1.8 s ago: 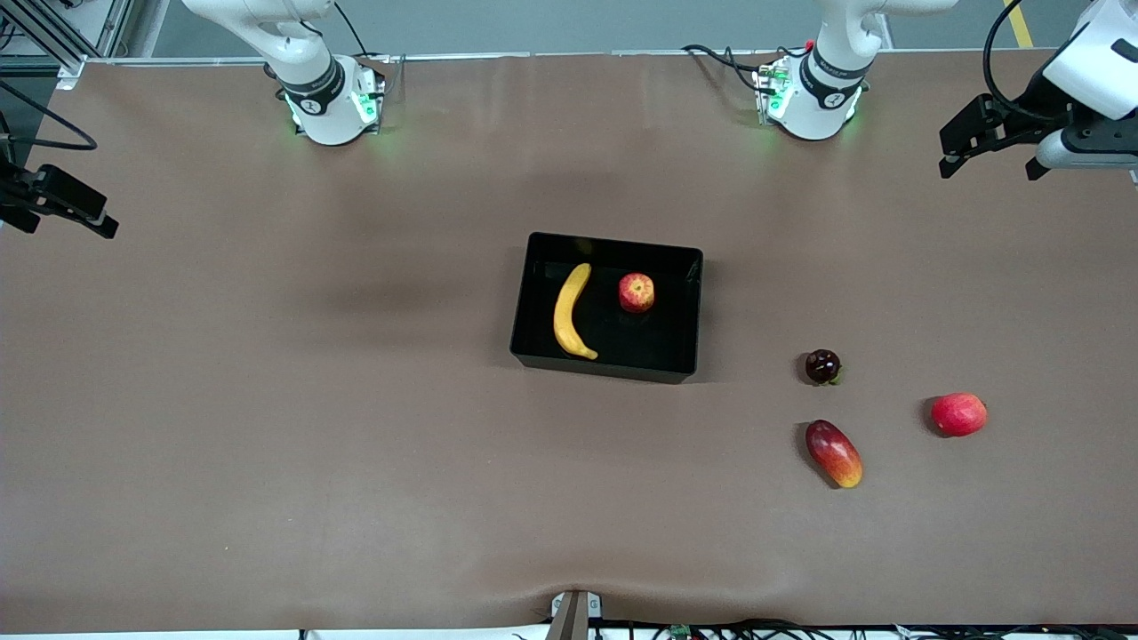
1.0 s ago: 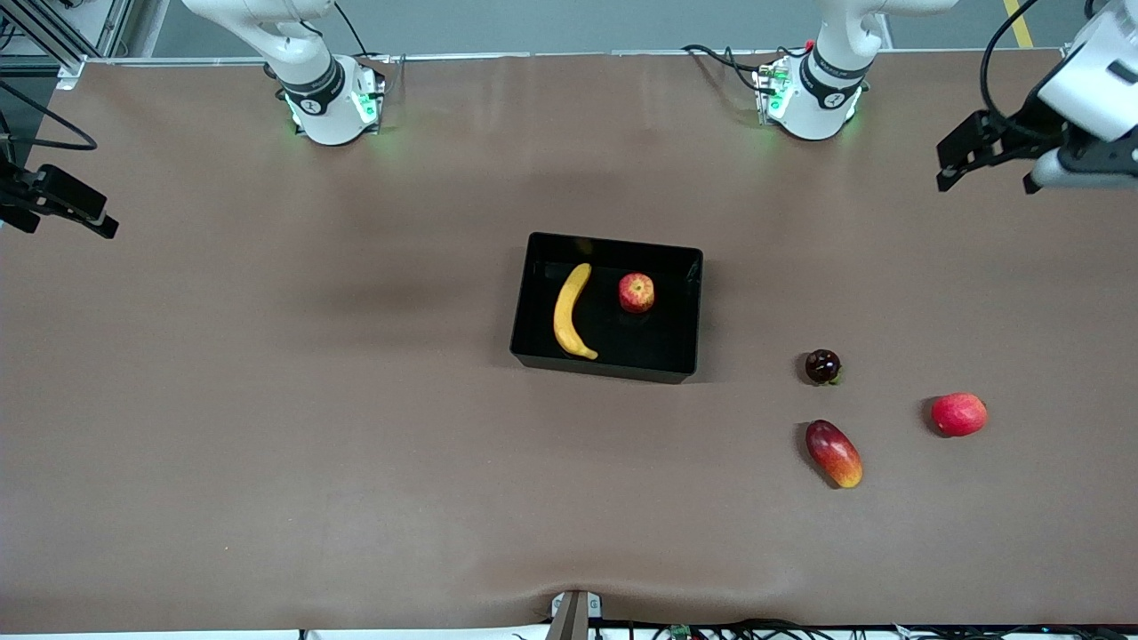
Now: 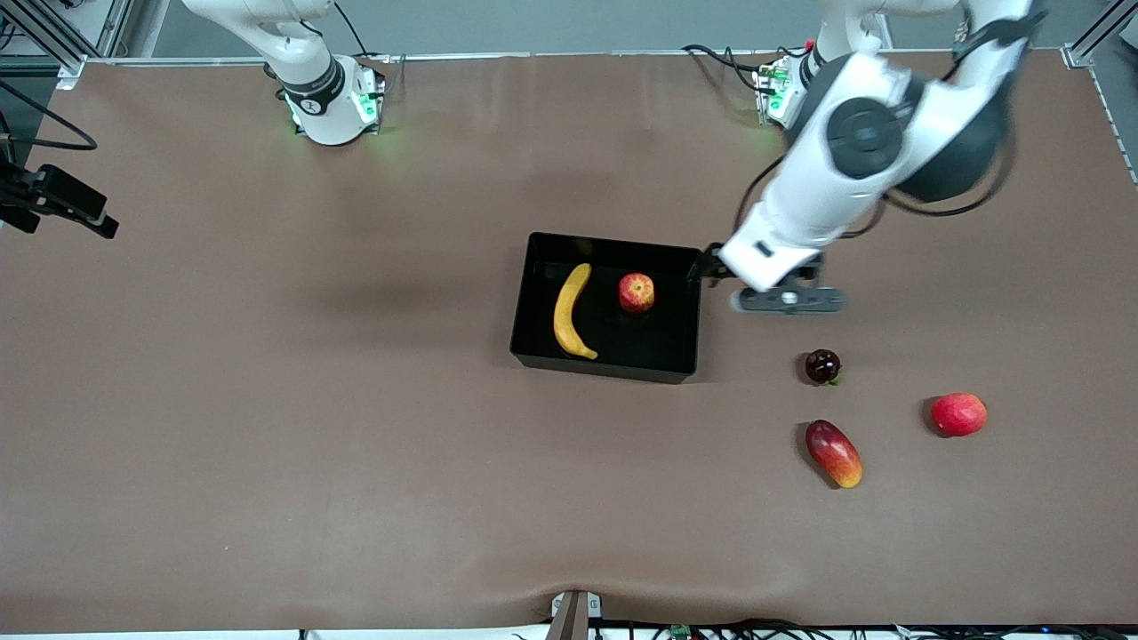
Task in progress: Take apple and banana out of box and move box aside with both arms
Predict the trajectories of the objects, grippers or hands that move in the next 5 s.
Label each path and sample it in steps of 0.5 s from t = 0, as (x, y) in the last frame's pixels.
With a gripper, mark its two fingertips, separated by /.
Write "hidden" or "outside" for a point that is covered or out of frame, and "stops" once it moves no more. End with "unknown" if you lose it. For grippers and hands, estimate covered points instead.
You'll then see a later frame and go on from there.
red-yellow apple: (637, 292) (637, 292) (637, 292) (637, 292) (638, 291) (663, 298) (760, 338) (856, 366) (893, 375) (899, 374) (903, 373)
robot's left gripper: (711, 282)/(770, 283) (634, 279)/(686, 278) (612, 294)/(659, 291) (610, 295)/(652, 292) (618, 296)/(649, 294) (637, 305)/(674, 301) (754, 347)/(796, 345) (859, 370)/(900, 372) (902, 387)/(939, 390) (899, 378)/(932, 383) (890, 373)/(921, 378)

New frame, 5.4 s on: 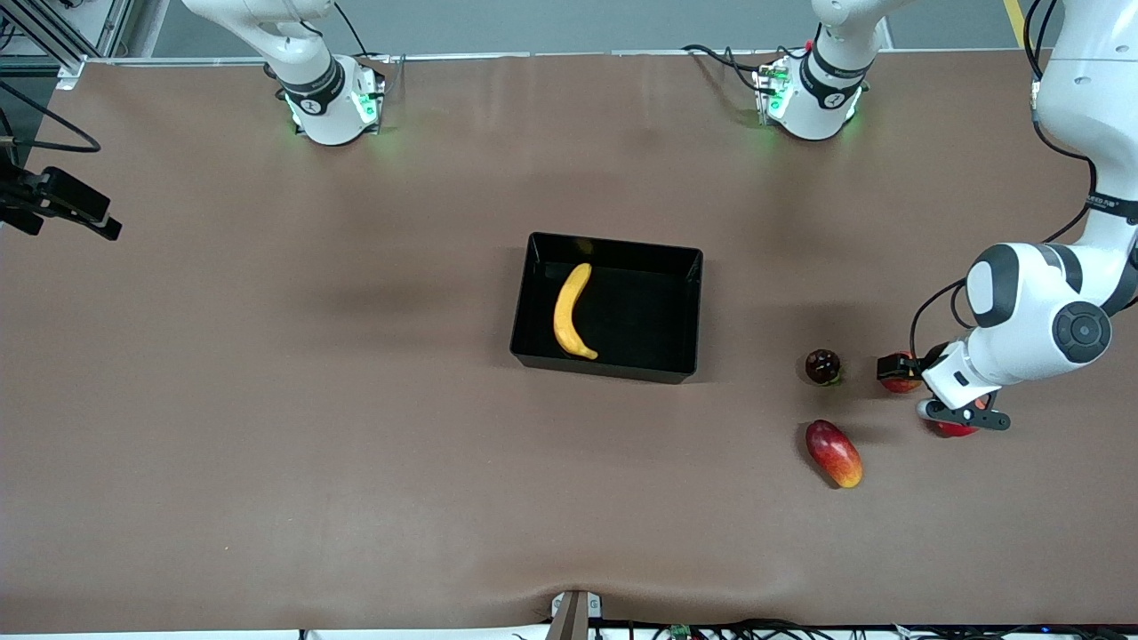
yellow banana: (569, 311) (569, 311) (569, 311) (569, 311) (569, 311) (573, 314) (579, 321) (592, 336) (621, 357) (709, 389) (831, 404)
robot's left gripper: (880, 376)/(925, 384) (841, 357)/(894, 368) (702, 316)/(757, 323) (597, 303)/(649, 306) (556, 319)/(603, 319) (555, 323)/(593, 323) (564, 330)/(582, 331) (570, 336)/(590, 335) (597, 365)/(619, 363) (687, 396)/(710, 393) (821, 429)/(843, 426)
robot's right gripper: (43, 228)/(116, 233) (43, 229)/(116, 233) (44, 229)/(116, 233) (44, 229)/(116, 233) (47, 233)/(118, 237) (82, 265)/(149, 270) (112, 297)/(175, 302) (157, 311)/(216, 313) (219, 314)/(271, 313) (377, 314)/(431, 316) (461, 325)/(510, 329)

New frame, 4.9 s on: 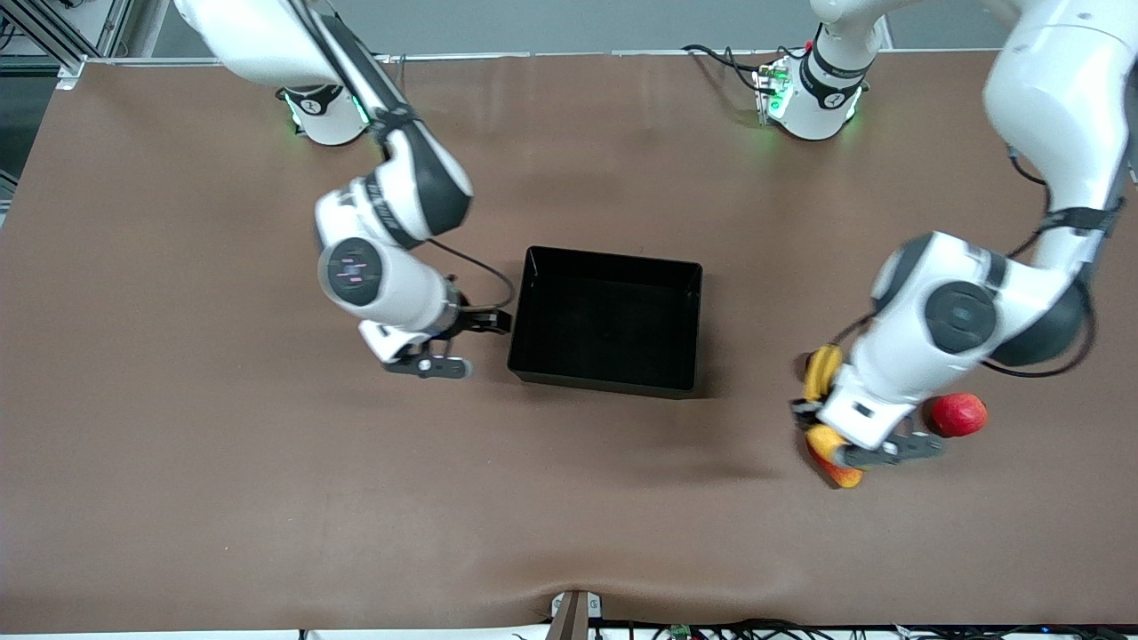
yellow banana: (822, 400) (898, 432) (904, 448) (894, 450) stops
black box: (605, 322) (604, 322) (600, 322) (571, 322) (499, 323) (380, 327) (267, 332) (245, 332) stops
robot's left gripper: (804, 426)/(827, 423) (881, 450)/(902, 448) (892, 467)/(911, 464) (874, 466)/(892, 463) (867, 471)/(905, 465) (871, 468)/(923, 463) (890, 427)/(953, 425) (911, 370)/(981, 366) (918, 300)/(994, 295) (915, 274)/(994, 270) (910, 250)/(989, 246)
robot's right gripper: (450, 325)/(500, 328) (490, 324)/(535, 329) (505, 328)/(515, 329) (493, 330)/(496, 331) (399, 325)/(403, 325) (272, 335)/(276, 336) (164, 341)/(167, 341) (147, 351)/(149, 351) (157, 353)/(160, 353) (141, 361)/(167, 359) (48, 378)/(101, 371)

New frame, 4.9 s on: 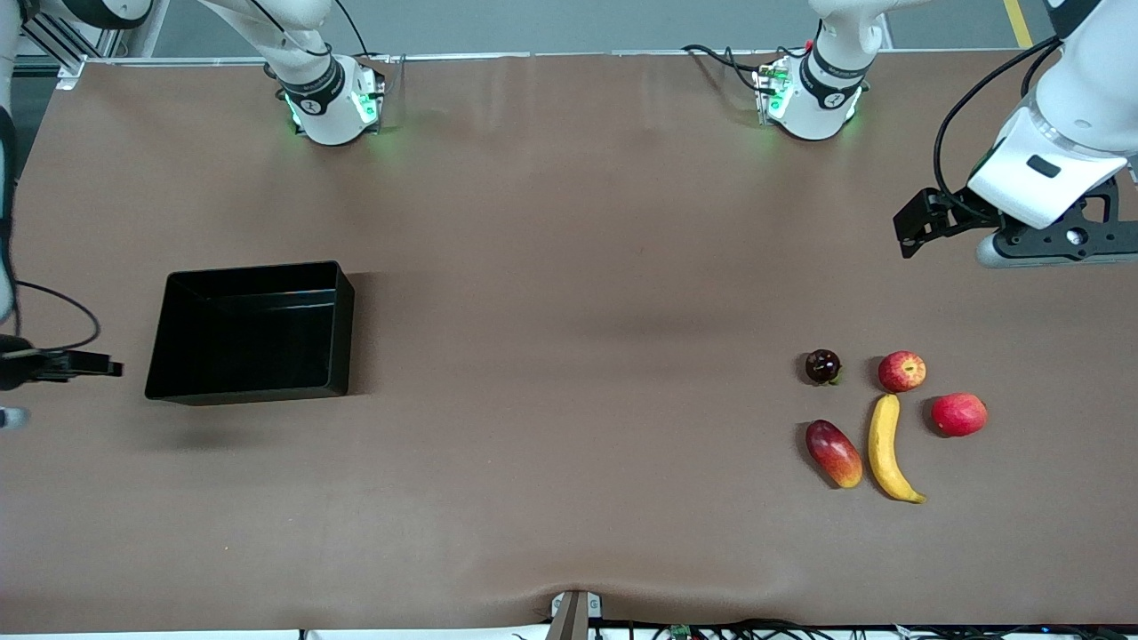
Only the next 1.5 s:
robot's left gripper: (906, 253)/(986, 249) (943, 235)/(1020, 231) (942, 226)/(1019, 222) (947, 226)/(1024, 222)
robot's right gripper: (71, 375)/(120, 369) (3, 395)/(70, 381) (31, 376)/(105, 359) (36, 283)/(108, 268)

